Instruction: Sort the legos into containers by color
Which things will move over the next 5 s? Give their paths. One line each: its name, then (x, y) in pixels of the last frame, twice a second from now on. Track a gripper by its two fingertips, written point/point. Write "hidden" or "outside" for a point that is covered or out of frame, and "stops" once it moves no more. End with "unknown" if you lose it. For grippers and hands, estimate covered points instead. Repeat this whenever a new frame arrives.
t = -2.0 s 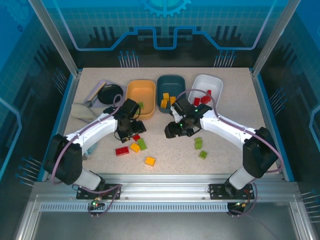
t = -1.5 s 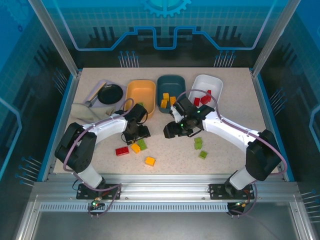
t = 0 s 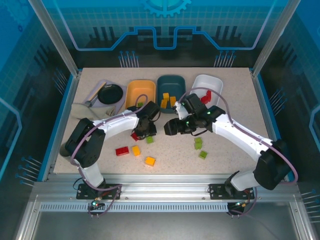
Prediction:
long green lego brick: (149, 137) (146, 106) (146, 106) (148, 108) (149, 109) (149, 109) (149, 109) (149, 109) (149, 109) (149, 109) hidden
yellow lego brick: (136, 151) (136, 151) (136, 151) (136, 151) (136, 151) hidden (137, 151) hidden hidden (170, 94) (171, 93)
robot's left gripper: (146, 136)/(151, 135) (142, 104)/(147, 102) (144, 103)/(149, 103) (142, 105)/(152, 104) (130, 101)/(143, 97) (104, 145)/(116, 136) (103, 153)/(115, 144) (108, 153)/(119, 144) (125, 137)/(135, 129) (136, 120)/(146, 112) (139, 118)/(149, 110)
robot's right gripper: (165, 132)/(175, 131) (164, 109)/(175, 112) (157, 100)/(169, 106) (159, 104)/(171, 109) (154, 130)/(166, 126) (134, 157)/(146, 150) (132, 156)/(142, 151) (139, 150)/(144, 148) (164, 107)/(170, 106) (169, 93)/(174, 93) (169, 92)/(175, 93)

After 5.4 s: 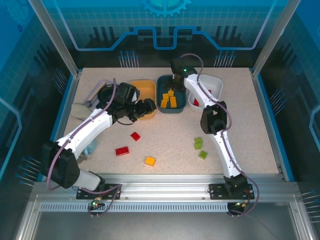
small green lego brick: (198, 140) (198, 140) (198, 140) (198, 140) (198, 140) (197, 140) hidden hidden hidden (140, 100) (139, 99)
robot's left gripper: (144, 115)/(154, 108) (167, 124)/(180, 120) (185, 140)/(199, 138) (190, 142)/(203, 140) (191, 143)/(202, 142) (191, 142)/(197, 141) (173, 126)/(179, 125) (139, 102)/(144, 100) (137, 99)/(142, 97) (135, 103)/(144, 99) (120, 98)/(132, 91)
robot's right gripper: (167, 89)/(176, 90) (185, 95)/(194, 96) (207, 135)/(220, 137) (209, 144)/(223, 147) (210, 145)/(223, 148) (210, 146)/(224, 149) (198, 141)/(210, 142) (163, 126)/(174, 125) (155, 114)/(166, 114) (156, 113)/(167, 114) (145, 131)/(157, 128)

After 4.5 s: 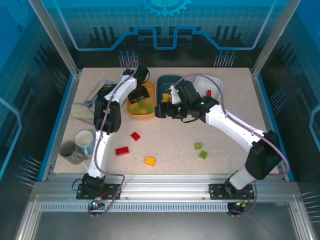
small red lego brick: (135, 136) (135, 136) (135, 136) (135, 136) (136, 136) hidden (195, 92) (198, 91) (199, 92) stops
robot's left gripper: (135, 103)/(144, 99) (120, 97)/(132, 90) (103, 147)/(114, 136) (101, 152)/(112, 140) (102, 152)/(113, 140) (113, 141)/(125, 132) (146, 119)/(158, 113) (169, 98)/(181, 92) (177, 93)/(189, 88) (173, 101)/(186, 96) (180, 129)/(193, 126)
robot's right gripper: (156, 113)/(167, 114) (145, 131)/(157, 127) (134, 137)/(145, 131) (132, 142)/(141, 136) (135, 138)/(140, 134) (142, 127)/(146, 124) (186, 93)/(191, 94) (200, 88)/(204, 90) (196, 90)/(203, 93) (199, 82)/(207, 85) (205, 117)/(215, 120)

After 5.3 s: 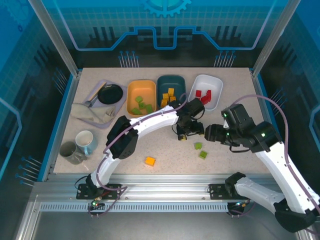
small green lego brick: (198, 146) (198, 146) (194, 142) (189, 137) (161, 113) (145, 99) (147, 97) (150, 98) stops
robot's left gripper: (186, 139)/(200, 136) (190, 148)/(204, 146) (193, 150)/(201, 149) (190, 144)/(196, 143) (158, 115)/(164, 112) (143, 100)/(147, 98) (146, 100)/(151, 97) (145, 101)/(153, 96) (124, 104)/(133, 96) (101, 141)/(110, 129) (89, 153)/(99, 140)
robot's right gripper: (208, 134)/(222, 137) (209, 145)/(224, 147) (210, 147)/(225, 149) (205, 146)/(218, 147) (175, 141)/(187, 136) (154, 116)/(166, 113) (156, 101)/(168, 100) (156, 103)/(168, 101) (142, 129)/(151, 120) (128, 153)/(134, 140) (123, 157)/(128, 143)

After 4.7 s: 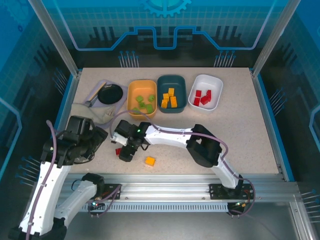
long red lego brick: (122, 151) hidden hidden (149, 114) (188, 97) (202, 84) (203, 83) (203, 85) stops
robot's left gripper: (95, 148)/(104, 135) (89, 154)/(98, 141) (89, 153)/(98, 140) (98, 153)/(107, 140) (133, 129)/(142, 119) (158, 98)/(167, 90) (167, 90)/(176, 82) (167, 94)/(177, 86) (170, 112)/(181, 106) (183, 137)/(194, 136) (196, 152)/(209, 155)
robot's right gripper: (124, 157)/(130, 143) (122, 157)/(128, 144) (123, 153)/(126, 147) (139, 132)/(142, 129) (186, 93)/(191, 94) (199, 83)/(203, 85) (201, 85)/(206, 88) (201, 80)/(208, 84) (200, 87)/(209, 90) (212, 138)/(221, 142) (217, 157)/(226, 163)

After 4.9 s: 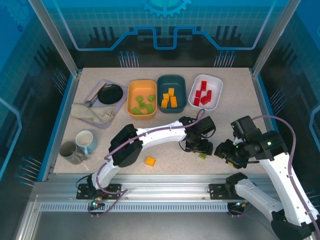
small green lego brick: (203, 155) (203, 155) (202, 155) hidden hidden (143, 91) (145, 92) stops
robot's left gripper: (195, 152)/(207, 154) (195, 154)/(206, 158) (197, 153)/(203, 156) (183, 138)/(188, 140) (148, 101)/(154, 99) (141, 92)/(145, 90) (142, 94)/(147, 91) (137, 90)/(146, 85) (114, 122)/(124, 112) (112, 153)/(121, 142) (113, 158)/(122, 147)
robot's right gripper: (217, 155)/(226, 161) (217, 159)/(226, 166) (217, 159)/(226, 166) (207, 148)/(216, 152) (166, 126)/(174, 125) (151, 112)/(160, 110) (151, 109)/(164, 107) (153, 123)/(164, 115) (150, 162)/(154, 147) (147, 168)/(151, 155) (149, 165)/(151, 159)

